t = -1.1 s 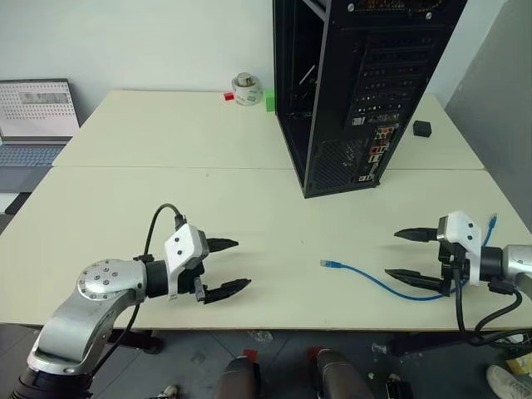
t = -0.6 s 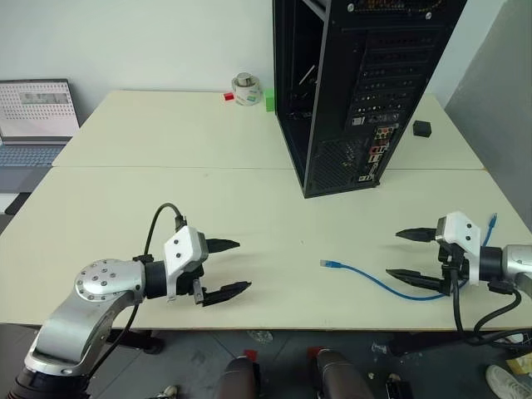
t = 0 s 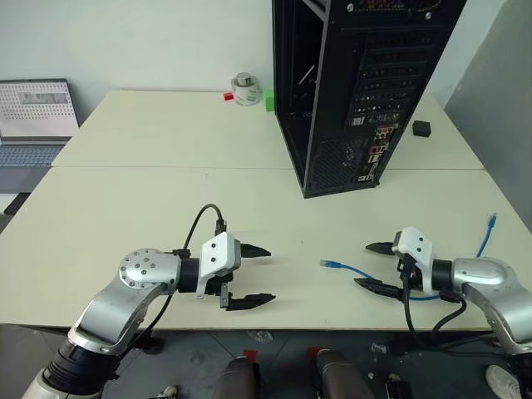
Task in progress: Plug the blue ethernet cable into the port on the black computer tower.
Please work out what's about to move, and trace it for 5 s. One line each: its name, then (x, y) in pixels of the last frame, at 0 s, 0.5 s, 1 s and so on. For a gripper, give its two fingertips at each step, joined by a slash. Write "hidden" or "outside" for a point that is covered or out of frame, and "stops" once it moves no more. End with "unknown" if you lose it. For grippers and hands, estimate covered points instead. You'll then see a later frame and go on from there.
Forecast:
blue ethernet cable: (420, 273) (420, 273) (410, 267) (395, 261) (388, 261) (386, 261) (385, 261) (386, 258) stops
left gripper: (271, 254)/(276, 297) (269, 257)/(274, 298) (273, 251)/(279, 291) (285, 244)/(289, 278) (290, 249)/(293, 271) (291, 256)/(292, 263) (297, 250)/(294, 260) (300, 242)/(295, 253) (300, 238)/(294, 249) (300, 236)/(294, 248) (298, 231)/(294, 249)
right gripper: (365, 247)/(354, 279) (357, 257)/(351, 274) (339, 262)/(339, 266) (322, 256)/(322, 260) (317, 257)/(317, 262) (317, 257)/(316, 267) (320, 246)/(315, 269) (313, 239)/(305, 262) (307, 239)/(300, 255) (304, 240)/(301, 247) (304, 240)/(302, 245)

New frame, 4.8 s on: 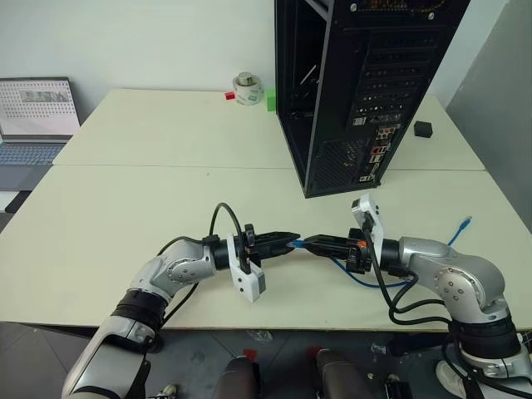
blue ethernet cable: (385, 256) (393, 252) (433, 233) (444, 227) (443, 226) (441, 226) (441, 224) stops
left gripper: (300, 235)/(294, 248) (297, 220)/(298, 242) (309, 187)/(323, 205) (310, 178)/(330, 194) stops
right gripper: (303, 240)/(302, 245) (317, 228)/(315, 233) (378, 174)/(376, 178) (391, 157)/(388, 161) (389, 155)/(386, 159) (385, 156)/(382, 160) (384, 154)/(382, 158) (382, 153)/(379, 157) stops

